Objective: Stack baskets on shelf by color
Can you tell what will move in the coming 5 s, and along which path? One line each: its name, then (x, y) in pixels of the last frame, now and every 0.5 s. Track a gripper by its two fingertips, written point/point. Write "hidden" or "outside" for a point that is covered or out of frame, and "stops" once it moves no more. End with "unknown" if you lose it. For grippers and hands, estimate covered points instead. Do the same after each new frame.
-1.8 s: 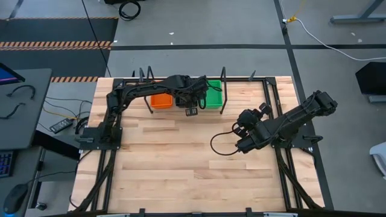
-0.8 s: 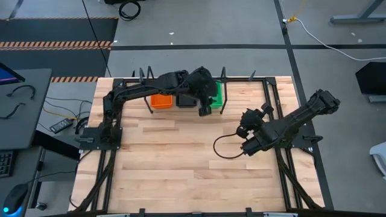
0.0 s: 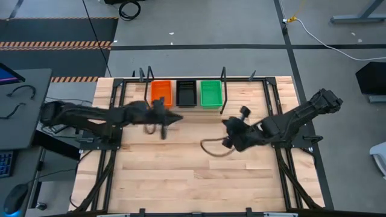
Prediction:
robot's left gripper: (184, 117)/(184, 117) (164, 120)/(164, 120) (161, 115)/(161, 115) (160, 111)/(160, 112) (154, 110)/(154, 110) (153, 109)/(153, 109) (154, 115)/(154, 115) stops
robot's right gripper: (223, 122)/(223, 121) (221, 115)/(221, 115) (229, 109)/(229, 109) (228, 111)/(228, 111) (234, 109)/(234, 109) (233, 110)/(233, 110) (235, 114)/(235, 114) (236, 119)/(236, 119) stops

